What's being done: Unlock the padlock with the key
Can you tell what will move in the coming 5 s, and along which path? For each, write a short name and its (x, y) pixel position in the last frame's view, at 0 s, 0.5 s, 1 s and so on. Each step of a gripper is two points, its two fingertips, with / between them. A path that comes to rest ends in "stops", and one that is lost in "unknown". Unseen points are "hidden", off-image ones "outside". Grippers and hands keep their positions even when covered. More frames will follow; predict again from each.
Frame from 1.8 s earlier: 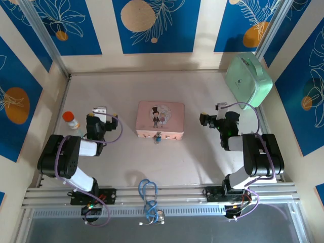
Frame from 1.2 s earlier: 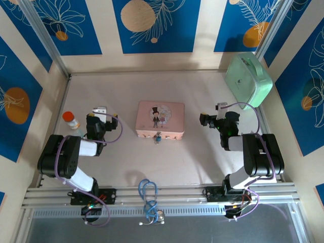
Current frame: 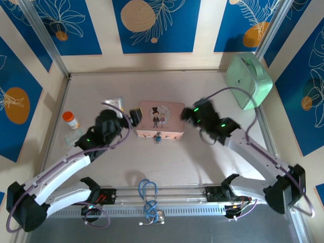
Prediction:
robot's left gripper: (122, 108)/(137, 108) (130, 137)/(143, 135) (128, 145)/(138, 142) (130, 145)/(139, 142) (131, 147)/(140, 144) (132, 147)/(141, 143) (134, 146)/(142, 143) (134, 146)/(142, 143) (139, 146)/(145, 143) (146, 146)/(150, 144) (152, 144)/(155, 142)
robot's right gripper: (187, 113)/(202, 118) (159, 143)/(176, 144) (156, 143)/(169, 143) (153, 137)/(163, 138) (155, 137)/(165, 138) (156, 138)/(165, 139) (157, 137)/(164, 138) (157, 138)/(162, 138) stops

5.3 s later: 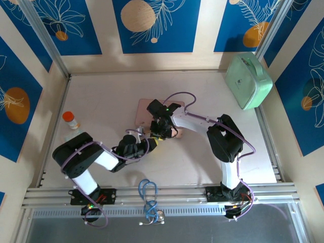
robot's right gripper: (155, 137)/(159, 138) (155, 138)/(159, 138) (153, 139)/(164, 142) (153, 136)/(163, 138) (154, 135)/(162, 137) (154, 136)/(160, 138) stops

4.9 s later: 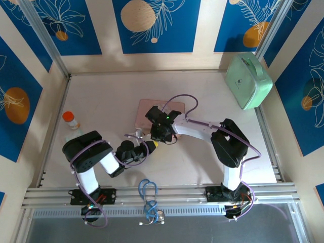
pink tin box: (160, 119) (160, 119) (160, 119) (160, 119) (158, 121) (157, 122) (157, 122) (157, 122) (156, 123) stops
robot's left gripper: (156, 144)/(157, 143) (157, 143)/(157, 143) (157, 143)/(158, 143) (157, 142)/(157, 143) (153, 147)/(154, 147) (163, 149)/(164, 149) (145, 143)/(163, 151) (120, 146)/(134, 144) (135, 150)/(142, 148) (144, 152)/(149, 151) (141, 150)/(147, 148)
robot's right gripper: (157, 138)/(159, 139) (157, 138)/(160, 138) (158, 138)/(160, 139) (157, 138)/(160, 139) (154, 143)/(157, 144) (153, 142)/(156, 143) (153, 142)/(156, 143) (153, 144)/(155, 145) (153, 145)/(155, 145) (153, 146)/(155, 146) (152, 147)/(157, 148)

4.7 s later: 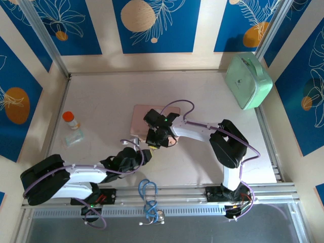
robot's left gripper: (146, 152)/(150, 151) (135, 150)/(140, 149) (134, 153)/(139, 151) (137, 152)/(141, 150) (139, 152)/(144, 151) (147, 151)/(151, 151) (148, 151)/(151, 150) (151, 146)/(151, 146) (151, 146)/(151, 146) (149, 147)/(150, 147) (151, 147)/(153, 147)
robot's right gripper: (153, 147)/(153, 147) (150, 150)/(164, 152) (151, 146)/(163, 147) (153, 144)/(160, 144) (156, 144)/(157, 143) (154, 145)/(157, 145) (151, 142)/(153, 143) stops

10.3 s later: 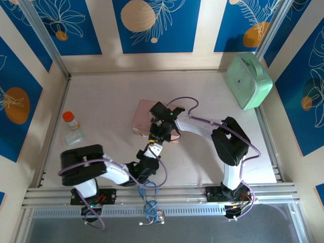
pink tin box: (158, 121) (157, 121) (155, 123) (154, 123) (154, 124) (154, 124) (154, 124) (153, 128) stops
robot's left gripper: (152, 144)/(153, 144) (151, 144)/(151, 144) (142, 143)/(156, 150) (115, 138)/(134, 138) (122, 135)/(139, 133) (125, 123)/(137, 120) (128, 127)/(137, 124) (129, 139)/(138, 135) (123, 137)/(135, 132) (117, 133)/(132, 129) (117, 134)/(133, 130)
robot's right gripper: (152, 142)/(154, 143) (150, 143)/(152, 144) (148, 145)/(148, 145) (149, 147)/(150, 147) (150, 147)/(151, 147) (154, 147)/(155, 147) (159, 147)/(161, 148) (165, 145)/(175, 145) (155, 153)/(165, 152) (152, 150)/(161, 150) (148, 149)/(157, 149)

